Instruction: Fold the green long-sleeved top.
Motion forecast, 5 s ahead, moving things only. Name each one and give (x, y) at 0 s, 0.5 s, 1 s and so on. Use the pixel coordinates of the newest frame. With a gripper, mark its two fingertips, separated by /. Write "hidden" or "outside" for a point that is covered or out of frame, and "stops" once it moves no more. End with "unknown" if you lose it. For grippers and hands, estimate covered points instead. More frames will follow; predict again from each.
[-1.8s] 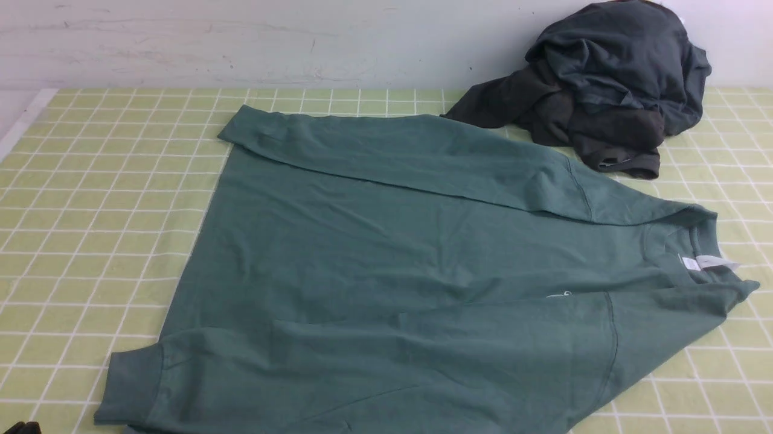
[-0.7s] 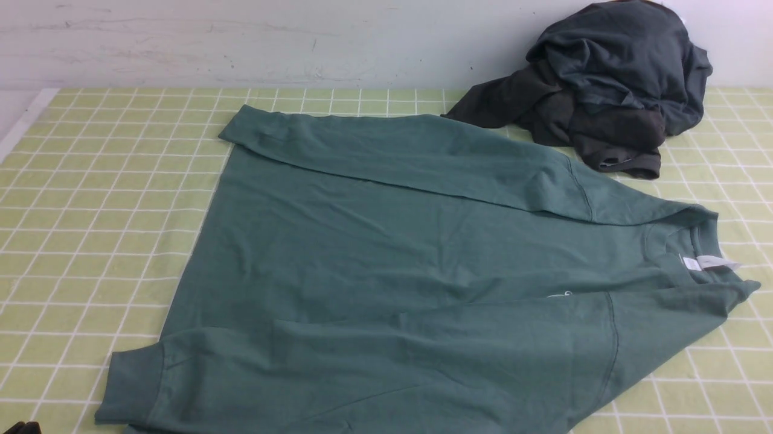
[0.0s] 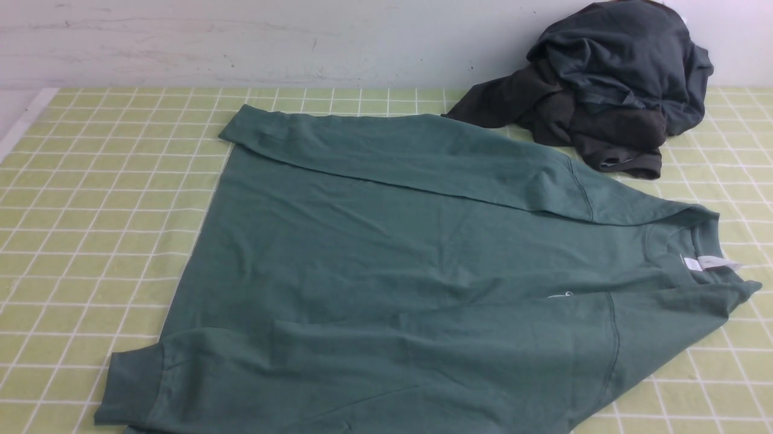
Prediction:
robot's left gripper: outside outside (93, 345)/(102, 345) (95, 367)/(127, 364) (120, 294)/(121, 294) (175, 116)/(176, 116) (208, 158)/(211, 158) (215, 134)/(246, 135) (232, 133)/(249, 130) (226, 99)/(226, 99) (208, 177)/(208, 177)
robot's right gripper: outside outside (734, 358)/(734, 358) (639, 342)/(639, 342) (635, 340)/(635, 340) (636, 341)/(636, 341) (637, 341)/(637, 341) (644, 336)/(644, 336) (651, 334)/(651, 334) (653, 337)/(653, 337) (642, 346)/(642, 346)

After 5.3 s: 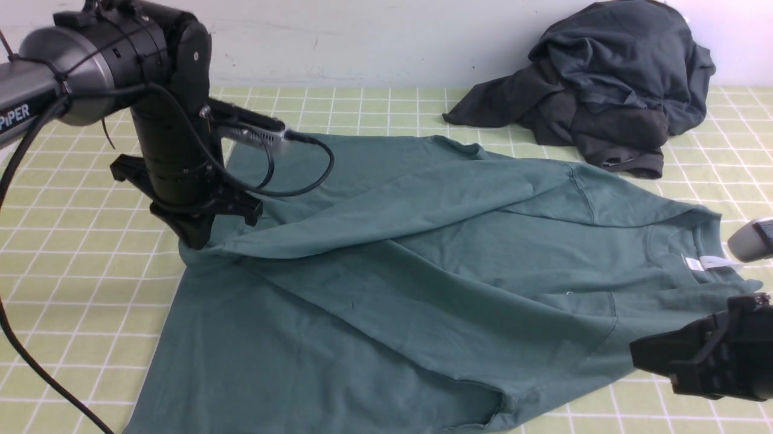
robot's left gripper: (199, 240)/(199, 240) (189, 235)/(208, 242) (220, 205)/(246, 214) outside/(39, 100) (37, 316)/(37, 316) (51, 291)/(51, 291) (53, 287)/(53, 287) (54, 286)/(54, 286) (55, 280)/(55, 280) (56, 280)/(56, 280) (63, 283)/(63, 283)
robot's right gripper: (638, 354)/(638, 354) (637, 354)/(637, 354) (652, 289)/(652, 289) (602, 195)/(624, 192) (578, 216)/(594, 211) (596, 224)/(596, 224) (629, 217)/(630, 216) (586, 220)/(607, 220) (645, 216)/(645, 216) (600, 206)/(617, 203) (610, 231)/(612, 230)

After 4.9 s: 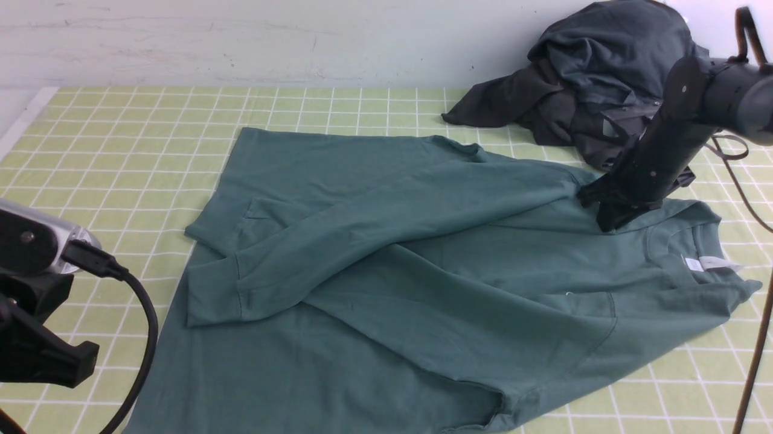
green long-sleeved top: (405, 289) (405, 289) (405, 289) (405, 289) (405, 289) (403, 291) (394, 299) stops
robot's left gripper: (62, 282)/(62, 282) (66, 273)/(66, 273) (116, 379)/(124, 389) (149, 399)/outside (148, 417)/(145, 426) (137, 412)/(137, 413) outside (109, 425)/(109, 426) (113, 421)/(114, 422) (119, 424)/(120, 425) (127, 421)/(128, 422)
robot's right gripper: (603, 231)/(610, 229) (622, 229)/(627, 227) (578, 149)/(591, 149) (572, 152)/(572, 152) (616, 179)/(617, 179) (608, 169)/(608, 169) (617, 254)/(621, 240) (645, 354)/(639, 327) (635, 364)/(630, 339) (633, 366)/(625, 340) (625, 381)/(620, 365)

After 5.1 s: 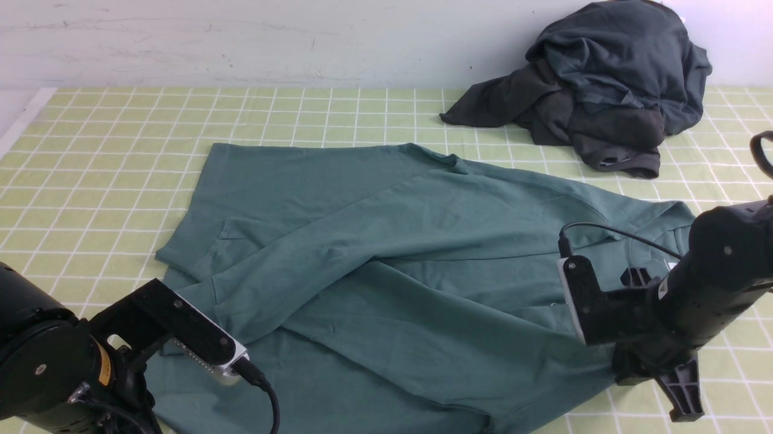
green long-sleeved top: (389, 299) (397, 278) (410, 253) (413, 257) (410, 248) (402, 223) (408, 212) (414, 212) stops
robot's left gripper: (129, 423)/(129, 424) (119, 298)/(121, 298) (146, 231)/(148, 231) (152, 215)/(154, 216) (152, 215)/(154, 215) (143, 158)/(145, 158) (196, 124)/(199, 125) (165, 101)/(200, 104) (230, 138)/(230, 138) (232, 164)/(232, 164) (216, 148)/(216, 148)
robot's right gripper: (626, 383)/(623, 372) (624, 295)/(624, 295) (604, 282)/(604, 282) (637, 362)/(642, 336) (645, 359)/(646, 342) (639, 213)/(641, 212) (582, 176)/(585, 174) (546, 151)/(557, 147) (463, 149)/(463, 149) (501, 108)/(509, 105) (657, 198)/(699, 195)

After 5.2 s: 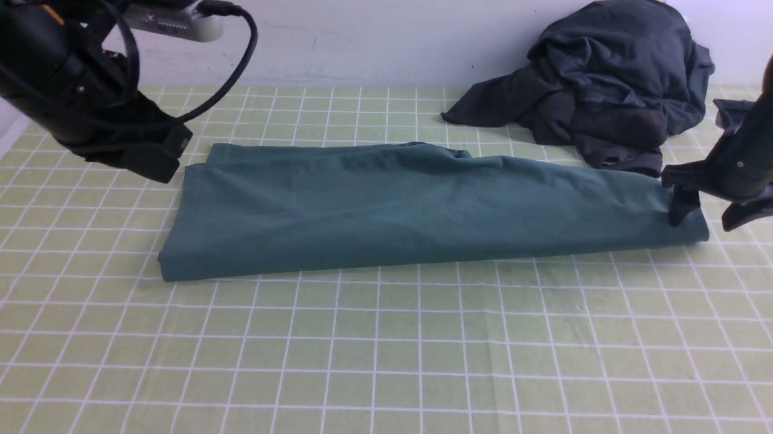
green long-sleeved top: (414, 210) (472, 196) (529, 182) (460, 203) (447, 212) stops
robot's left gripper: (171, 172)/(171, 172) (85, 228)/(86, 228) (35, 277)/(35, 277) (51, 263)/(52, 263) (52, 264)/(52, 264) (52, 263)/(52, 263) (47, 260)/(48, 260) outside outside stops
robot's right gripper: (676, 224)/(722, 228) (664, 231)/(683, 233) outside (423, 85)/(427, 85) (375, 104)/(399, 104) (343, 210)/(344, 210) (347, 75)/(347, 75) outside outside (764, 345)/(764, 344) outside

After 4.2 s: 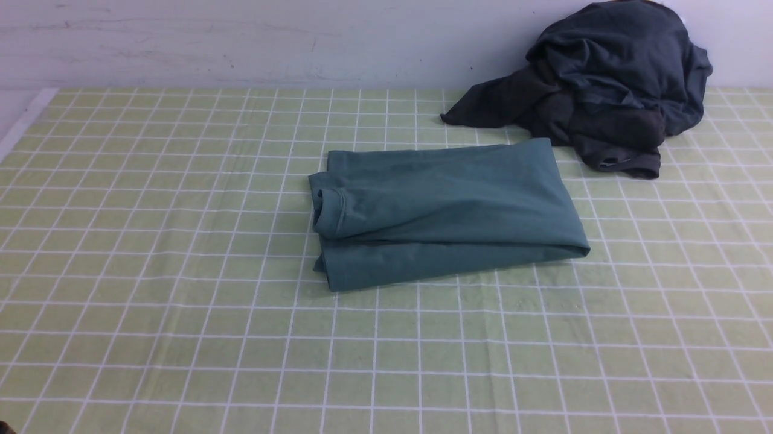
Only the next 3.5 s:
robot's left gripper: outside outside outside outside outside (11, 376)/(11, 376) outside outside
robot's right gripper: outside (745, 377)/(745, 377) outside outside stops

